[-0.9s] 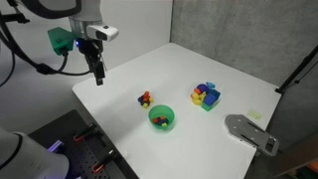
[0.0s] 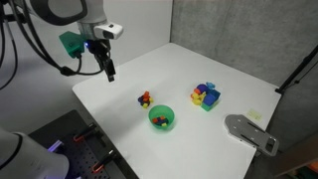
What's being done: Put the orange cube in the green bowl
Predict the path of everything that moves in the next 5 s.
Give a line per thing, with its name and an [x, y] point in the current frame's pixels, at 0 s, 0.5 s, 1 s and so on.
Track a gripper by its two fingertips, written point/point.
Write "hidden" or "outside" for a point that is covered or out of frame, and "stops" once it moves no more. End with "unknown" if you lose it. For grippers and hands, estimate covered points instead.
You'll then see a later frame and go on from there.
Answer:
orange cube: [146, 94] [146, 94] [146, 94] [146, 94] [146, 94] [146, 94] [146, 94] [146, 94] [147, 92] [151, 96] [156, 106]
orange cube: [147, 93] [147, 93] [147, 93] [147, 93] [147, 93] [147, 93] [147, 93] hidden [157, 90] hidden hidden
gripper: [112, 81]/[104, 71] [124, 81]/[115, 72] [134, 81]/[125, 73] [144, 86]/[134, 81] [147, 93]/[137, 88] [148, 95]/[139, 90] [149, 97]/[141, 93] [147, 97]/[144, 95] [148, 93]/[145, 91] [154, 90]/[151, 88] [162, 98]/[159, 96]

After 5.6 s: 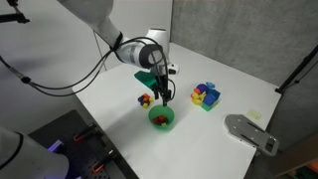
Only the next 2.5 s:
gripper: [165, 105]/[158, 99] [166, 91]/[156, 83] [155, 71]/[145, 63] [144, 62]/[131, 54] stops

